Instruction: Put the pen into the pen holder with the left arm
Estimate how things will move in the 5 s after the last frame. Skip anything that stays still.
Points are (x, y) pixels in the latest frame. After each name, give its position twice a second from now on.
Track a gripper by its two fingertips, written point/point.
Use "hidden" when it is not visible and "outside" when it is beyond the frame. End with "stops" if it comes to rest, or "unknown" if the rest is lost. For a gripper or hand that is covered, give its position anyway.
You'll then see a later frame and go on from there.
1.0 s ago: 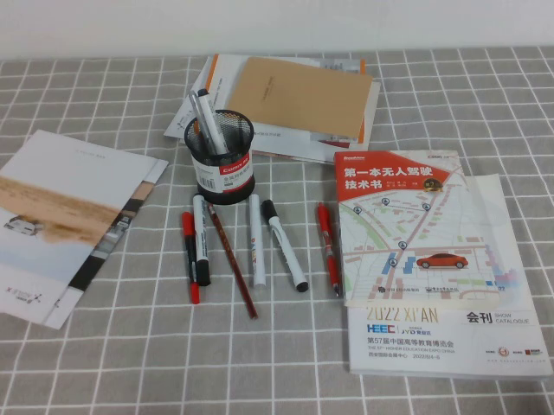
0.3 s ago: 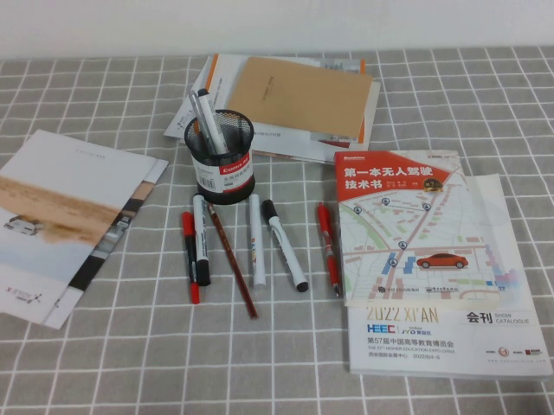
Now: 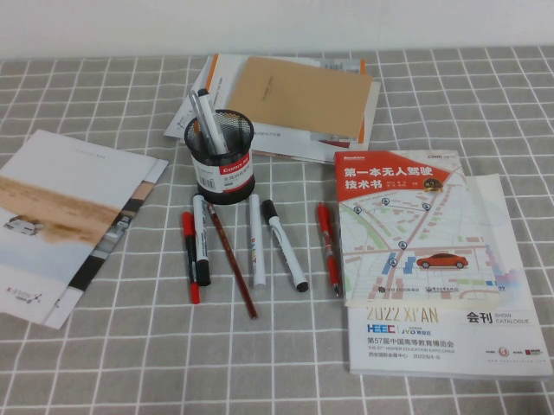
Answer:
black pen with red cap: (190, 257) (190, 257) (190, 257) (190, 257) (190, 257) (190, 257) (190, 257) (192, 256) (178, 258) (175, 259) (171, 259)
robot's left gripper: outside outside outside outside (63, 300)/(63, 300) (190, 250)/(190, 250) (188, 247)/(206, 247) (172, 246)/(191, 245) (176, 244)/(195, 243) (171, 250)/(191, 250) (167, 258)/(187, 259)

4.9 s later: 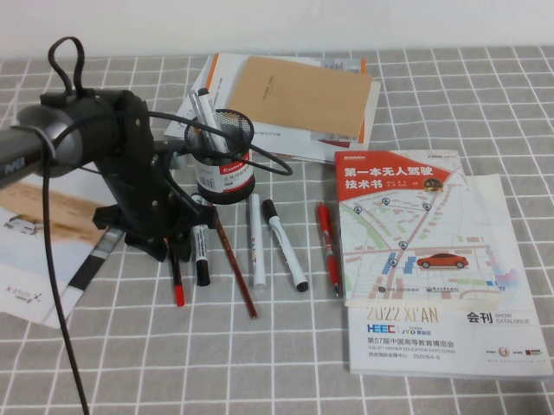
black pen with red cap: (174, 259) (159, 258) (147, 206) (155, 118) (187, 89) (192, 100) (194, 116) (203, 136) stops
robot's left gripper: (168, 259)/(188, 259) (169, 258)/(174, 258) (152, 212)/(157, 213) (163, 92)/(168, 92) (191, 88)/(195, 88) (191, 93)/(196, 93) (190, 105)/(195, 105) (178, 103)/(200, 103) (21, 163)/(21, 163) (5, 227)/(5, 227) outside

